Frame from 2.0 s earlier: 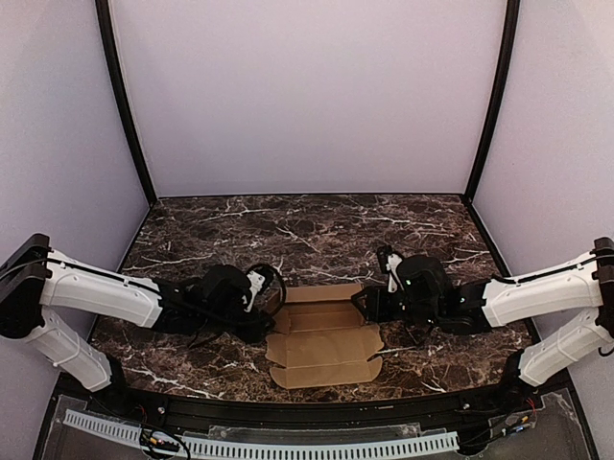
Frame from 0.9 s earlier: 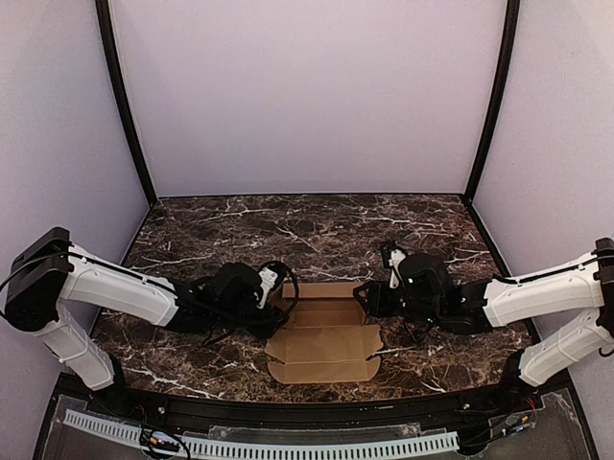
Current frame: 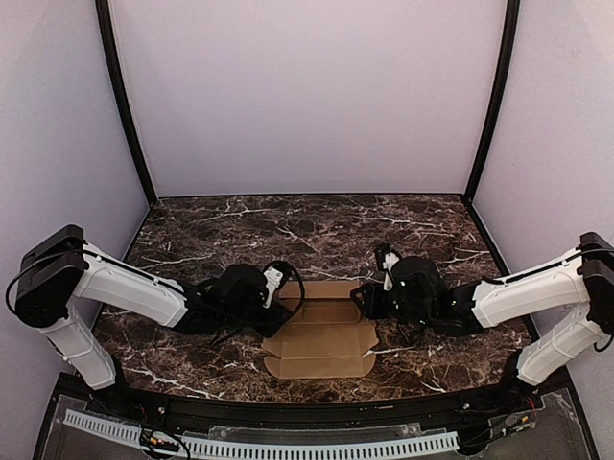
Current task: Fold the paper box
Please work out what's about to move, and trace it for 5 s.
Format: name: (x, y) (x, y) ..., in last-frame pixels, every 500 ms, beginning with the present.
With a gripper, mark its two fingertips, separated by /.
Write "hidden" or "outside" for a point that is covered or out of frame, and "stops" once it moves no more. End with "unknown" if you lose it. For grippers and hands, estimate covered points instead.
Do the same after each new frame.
brown cardboard box: (319, 328) (312, 326) (313, 325) (321, 328) (319, 338) (316, 346) (320, 347) (320, 349) (318, 352) stops
robot's left gripper: (279, 307)/(291, 315) (277, 297)/(288, 303) (282, 295)/(284, 295) (292, 299)/(293, 300) (298, 305)/(299, 307) (301, 306)/(302, 307) (307, 310)/(308, 311) (310, 308)/(315, 313) (316, 306)/(320, 310) (317, 307)/(319, 308) (308, 301)/(315, 308)
robot's right gripper: (351, 295)/(361, 294) (347, 297)/(356, 297) (347, 296)/(358, 296) (352, 293)/(371, 286) (365, 300)/(384, 287) (351, 302)/(366, 293) (326, 295)/(338, 289) (322, 301)/(330, 298) stops

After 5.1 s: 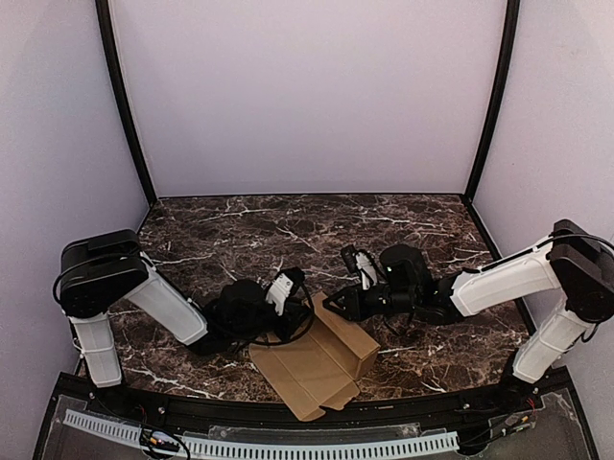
brown cardboard box: (313, 352) (313, 351) (314, 347) (317, 345) (313, 342) (299, 332) (284, 333) (291, 336) (299, 339) (305, 342) (305, 342)
robot's left gripper: (305, 302)/(312, 309) (310, 306)/(313, 308) (313, 305)/(314, 306) (311, 303)/(313, 305) (314, 295)/(315, 296) (309, 276)/(310, 279) (311, 294)/(311, 296) (319, 313)/(319, 315) (321, 318)/(319, 328) (332, 307)/(329, 321) (340, 300)/(340, 315)
robot's right gripper: (325, 304)/(332, 302) (324, 304)/(331, 302) (324, 300)/(330, 298) (325, 300)/(335, 298) (357, 271)/(371, 266) (385, 284)/(402, 277) (391, 299)/(407, 293) (394, 307)/(411, 302) stops

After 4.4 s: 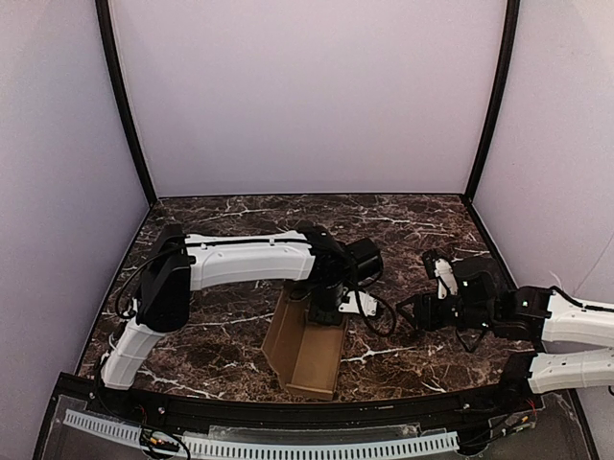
brown cardboard box: (305, 342) (305, 342) (305, 342) (305, 342) (305, 342) (304, 343) (298, 332) (302, 323) (304, 326) stops
robot's left gripper: (330, 309)/(328, 322) (338, 302)/(338, 317) (336, 254)/(345, 268) (274, 265)/(289, 272) (272, 291)/(288, 296) (281, 300)/(291, 303) (292, 291)/(294, 292) (308, 289)/(309, 291) (317, 297)/(317, 298) (319, 297)/(319, 299) (322, 297)/(322, 298)
robot's right gripper: (398, 306)/(416, 302) (395, 304)/(413, 300) (386, 303)/(405, 297) (375, 297)/(395, 290) (375, 295)/(395, 288) (378, 295)/(398, 287) (382, 291)/(401, 283) (373, 293)/(390, 272) (363, 310)/(369, 284) (365, 325)/(370, 303) (365, 314)/(368, 304)

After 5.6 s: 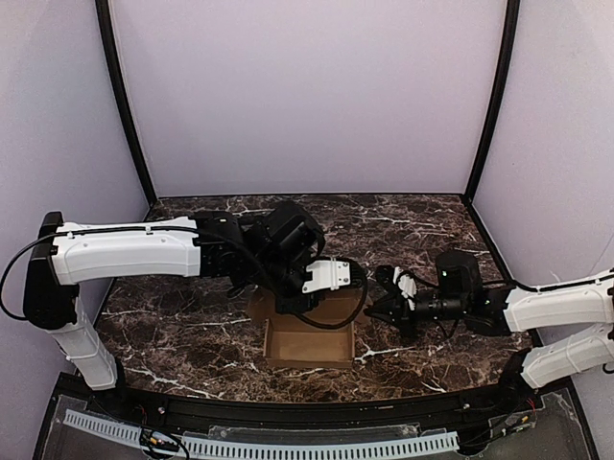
brown cardboard box: (309, 329) (311, 315) (315, 324) (315, 324) (314, 324) (312, 324) (311, 324) (310, 320) (311, 317) (320, 315) (322, 319)
robot's left gripper: (321, 292)/(322, 299) (285, 250)/(298, 279) (230, 259)/(251, 285) (226, 300)/(242, 317) (247, 310)/(256, 321) (253, 314)/(257, 319) (254, 312)/(254, 313) (260, 309)/(261, 310) (268, 308)/(269, 309) (278, 320)/(278, 320) (277, 321)/(278, 321)
robot's right gripper: (365, 311)/(365, 311) (366, 306)/(366, 306) (369, 306)/(369, 306) (369, 306)/(369, 306) (368, 305)/(368, 305) (366, 307)/(366, 307) (365, 306)/(365, 306) (358, 308)/(358, 307) (351, 304)/(352, 304) (354, 306)/(355, 306) (355, 312)/(357, 311)

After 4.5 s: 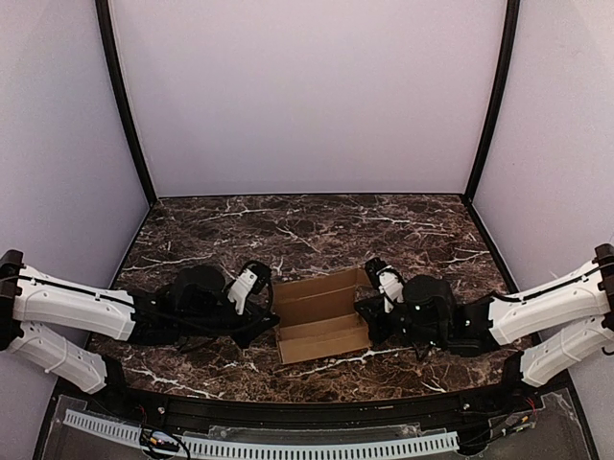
brown cardboard box: (320, 315) (322, 319) (324, 327) (325, 336) (327, 345) (332, 348) (338, 347) (337, 350) (335, 353) stops
robot's left gripper: (278, 320)/(278, 320) (277, 321)/(278, 321) (277, 321)/(278, 322) (281, 322)/(282, 322) (285, 328)/(286, 328) (292, 323)/(293, 324) (299, 323)/(300, 324) (292, 332)/(299, 337) (283, 331)/(293, 338) (278, 331)/(280, 332) (269, 321)/(270, 321)
robot's right gripper: (354, 306)/(355, 306) (355, 312)/(357, 311) (361, 300)/(370, 295) (370, 286)/(383, 279) (350, 289)/(360, 282) (344, 296)/(348, 293) (338, 311)/(339, 310) (335, 321)/(336, 321) (332, 328)/(333, 328) stops

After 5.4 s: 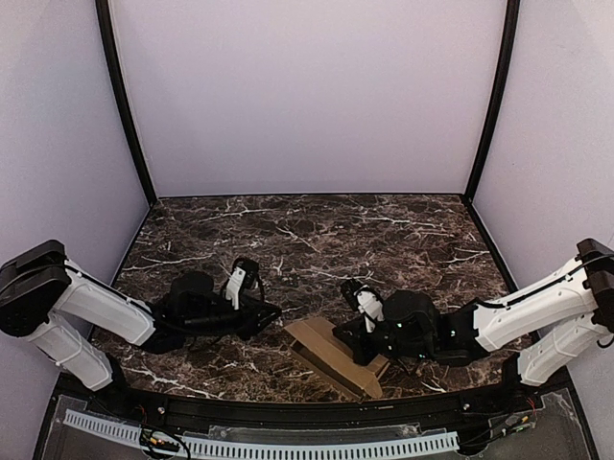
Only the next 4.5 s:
robot's left gripper: (276, 308)/(281, 312) (284, 301)/(293, 307) (294, 320)/(303, 322) (295, 330)/(301, 329) (297, 334)/(303, 332) (295, 345)/(298, 343) (292, 347)/(295, 346) (293, 345)/(295, 344) stops
robot's right gripper: (334, 332)/(334, 331) (333, 332)/(333, 332) (332, 332)/(332, 332) (331, 337)/(331, 336) (330, 336)/(331, 336) (330, 338)/(330, 338) (327, 346)/(327, 346) (350, 330)/(351, 329) (380, 375)/(380, 375) (377, 379)/(377, 379)

